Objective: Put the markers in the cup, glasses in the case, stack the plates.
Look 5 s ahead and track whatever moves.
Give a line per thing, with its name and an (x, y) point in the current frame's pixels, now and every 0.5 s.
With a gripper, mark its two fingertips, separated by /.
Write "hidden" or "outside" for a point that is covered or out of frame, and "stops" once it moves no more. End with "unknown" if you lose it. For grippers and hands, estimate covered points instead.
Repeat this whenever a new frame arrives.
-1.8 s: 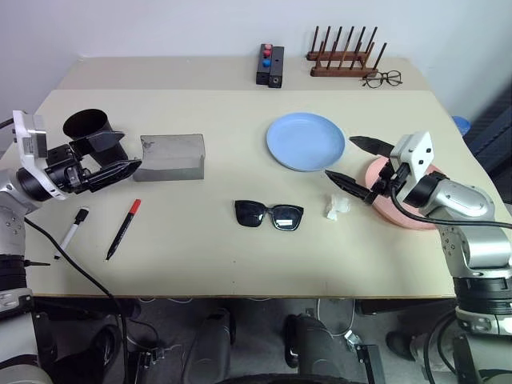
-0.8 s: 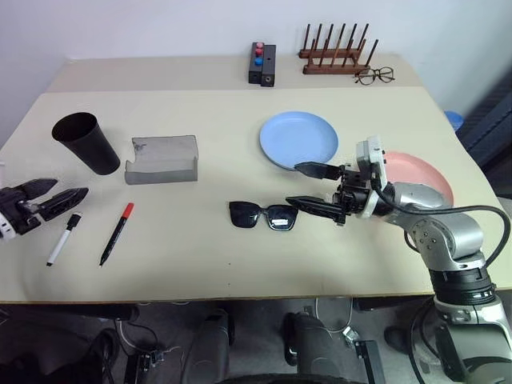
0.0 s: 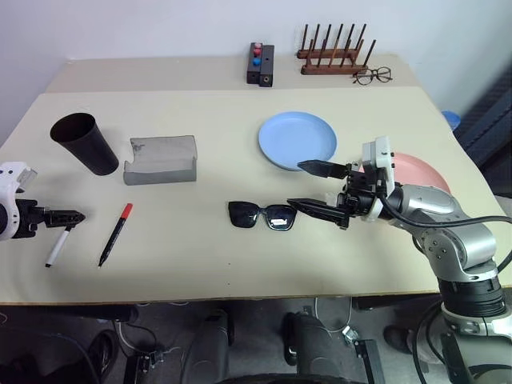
white marker with black cap: (66, 238) (66, 238) (65, 238) (72, 218) (65, 142) (41, 81) (55, 95) (62, 102) hidden hidden hidden
left gripper: (82, 215)/(86, 217) (80, 220)/(84, 221) (82, 221)/(86, 223) (80, 201)/(84, 203) (65, 126)/(68, 128) (34, 67)/(39, 67) (47, 81)/(52, 82) (54, 88)/(58, 89) (56, 91)/(76, 93) (82, 108)/(111, 114) (120, 150)/(140, 160)
right gripper: (297, 165)/(286, 201) (299, 162)/(288, 198) (301, 160)/(289, 196) (302, 156)/(290, 193) (303, 150)/(289, 187) (304, 146)/(289, 183) (309, 138)/(291, 173) (319, 118)/(298, 152) (318, 119)/(297, 153) (316, 125)/(296, 160) (317, 129)/(297, 163)

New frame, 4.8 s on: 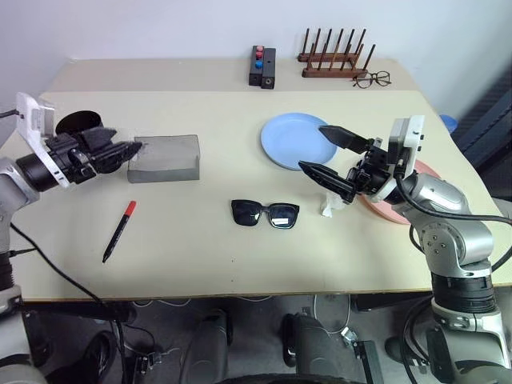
black marker with red cap: (118, 232) (118, 232) (118, 232) (120, 231) (129, 227) (153, 118) (38, 46) (40, 72) (51, 101) (82, 145) (80, 141)
left gripper: (117, 131)/(142, 143) (124, 179)/(136, 185) (135, 212)/(139, 215) (138, 220)/(142, 223) (136, 217)/(138, 220) (151, 114)/(154, 118) (38, 39)/(42, 41) (38, 66)/(43, 67) (40, 85)/(51, 85) (50, 94)/(87, 95) (127, 138)/(150, 152)
right gripper: (318, 128)/(298, 162) (316, 130)/(296, 163) (313, 133)/(293, 166) (313, 135)/(293, 168) (314, 136)/(294, 169) (313, 130)/(294, 165) (314, 125)/(294, 158) (317, 117)/(297, 151) (318, 114)/(298, 147) (317, 118)/(297, 152) (317, 121)/(296, 155)

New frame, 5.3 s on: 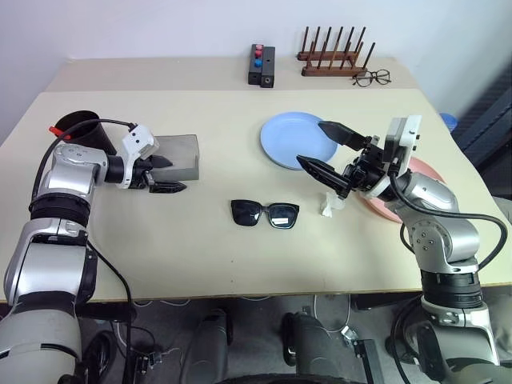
grey glasses case: (165, 158) (165, 163) (160, 176) (151, 194) (164, 206) (170, 208) (172, 205) (175, 203) stops
black sunglasses: (266, 214) (266, 214) (266, 214) (266, 214) (266, 214) (266, 214) (266, 214) (266, 214) (270, 214) (278, 210) (286, 205)
left gripper: (173, 165)/(187, 186) (181, 171)/(188, 183) (179, 186)/(182, 190) (163, 213)/(168, 219) (175, 227)/(179, 232) (183, 229)/(187, 235) (190, 211)/(189, 233) (239, 183)/(233, 215) (274, 196)/(265, 225) (283, 199)/(278, 219) (288, 198)/(288, 205)
right gripper: (318, 123)/(296, 157) (318, 123)/(296, 157) (317, 123)/(295, 157) (314, 123)/(293, 158) (314, 125)/(293, 159) (314, 126)/(293, 160) (314, 126)/(293, 160) (320, 141)/(301, 177) (358, 172)/(340, 211) (368, 175)/(348, 213) (370, 169)/(347, 206)

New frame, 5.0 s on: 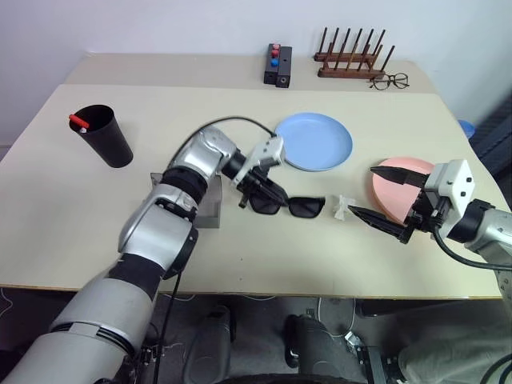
grey glasses case: (176, 202) (176, 202) (176, 202) (176, 202) (178, 210) (178, 213) (178, 213) (178, 213) (178, 215) (178, 222) (178, 229)
black sunglasses: (286, 205) (225, 193) (172, 200) (178, 208) (177, 218) (178, 221) (178, 221) (178, 221) (178, 222) (178, 225) (178, 230)
left gripper: (288, 198)/(288, 205) (228, 187)/(230, 193) (177, 195)/(178, 201) (184, 204)/(184, 210) (188, 202)/(183, 226) (194, 193)/(189, 222) (173, 168)/(173, 179) (166, 167)/(168, 171) (171, 181)/(174, 185) (175, 192)/(178, 196) (176, 200)/(179, 205)
right gripper: (370, 169)/(347, 206) (364, 162)/(342, 198) (359, 153)/(338, 189) (358, 146)/(336, 182) (358, 146)/(336, 182) (358, 146)/(336, 182) (346, 151)/(328, 190) (334, 161)/(321, 203) (331, 163)/(319, 204) (331, 160)/(320, 201) (333, 158)/(322, 199)

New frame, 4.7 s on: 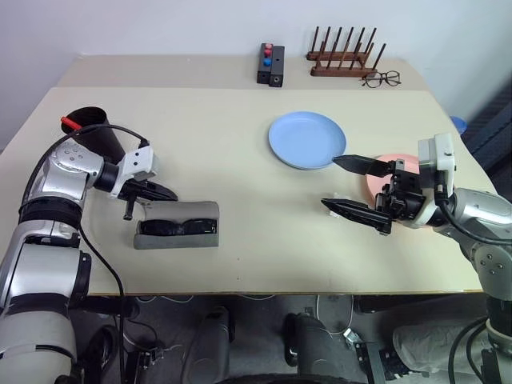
grey glasses case: (178, 225) (178, 232) (175, 244) (174, 247) (172, 249) stops
black sunglasses: (178, 227) (178, 231) (176, 242) (174, 245) hidden hidden hidden hidden hidden hidden hidden
pink plate: (408, 190) (408, 190) (408, 190) (408, 190) (408, 190) (408, 190) (408, 190) (408, 190) (392, 170) (364, 137) (325, 114)
left gripper: (176, 196)/(178, 200) (177, 203)/(179, 208) (177, 213)/(179, 218) (171, 225)/(172, 229) (177, 206)/(178, 217) (192, 144)/(194, 172) (200, 129)/(203, 159) (205, 139)/(206, 168) (199, 139)/(202, 168) (186, 131)/(195, 159) (174, 124)/(189, 152)
right gripper: (331, 159)/(321, 200) (334, 158)/(322, 198) (336, 156)/(323, 196) (337, 156)/(323, 195) (340, 153)/(324, 191) (347, 148)/(326, 182) (354, 163)/(332, 192) (392, 188)/(369, 211) (381, 181)/(361, 201) (353, 155)/(339, 167) (313, 139)/(306, 144)

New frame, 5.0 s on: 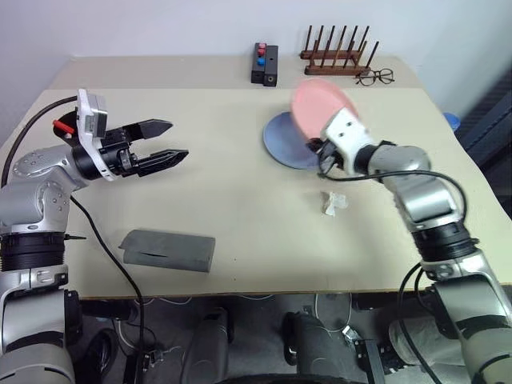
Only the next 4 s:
pink plate: (325, 114) (312, 126) (302, 137) stops
crumpled white tissue: (335, 204) (335, 204) (335, 204) (334, 202) (331, 192) (314, 143) (298, 150) stops
left gripper: (174, 124)/(189, 152) (175, 134)/(189, 162) (181, 150)/(190, 179) (183, 149)/(192, 178) (183, 147)/(193, 175) (179, 125)/(200, 148) (177, 131)/(198, 154) (164, 152)/(177, 178) (162, 168)/(169, 198)
right gripper: (313, 139)/(306, 144) (310, 139)/(296, 156) (320, 147)/(300, 171) (327, 181)/(316, 193) (330, 194)/(326, 198) (317, 139)/(309, 145) (325, 125)/(301, 144) (329, 150)/(312, 184) (354, 161)/(338, 198)

